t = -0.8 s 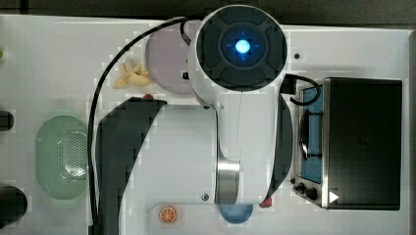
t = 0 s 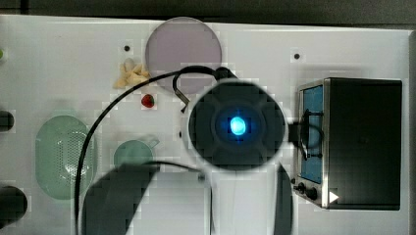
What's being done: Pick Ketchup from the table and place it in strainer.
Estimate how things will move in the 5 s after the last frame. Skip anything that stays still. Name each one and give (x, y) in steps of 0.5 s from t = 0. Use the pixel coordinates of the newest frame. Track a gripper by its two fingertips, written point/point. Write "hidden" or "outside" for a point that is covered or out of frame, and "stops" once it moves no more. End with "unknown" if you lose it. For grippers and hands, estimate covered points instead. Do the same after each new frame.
red ketchup bottle: hidden hidden hidden hidden (197, 134) hidden hidden (127, 135) (83, 149) (67, 156) (75, 155)
gripper: (234, 152)/(201, 119) (223, 131)/(191, 120) (219, 129)/(189, 130) (213, 120)/(185, 123) (208, 138)/(188, 141) (206, 133)/(187, 136) (197, 121)/(173, 125) (148, 130)/(121, 132) (86, 157)/(62, 157) (61, 160)/(32, 156) (82, 160)/(50, 154)

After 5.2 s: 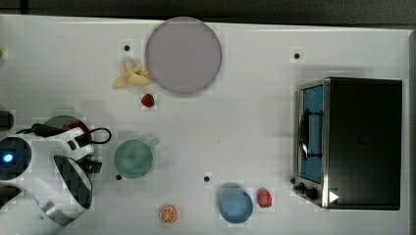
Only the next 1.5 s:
gripper: (91, 162)/(60, 155) (139, 140)/(106, 121) (242, 150)/(218, 114) (243, 165)/(219, 126)

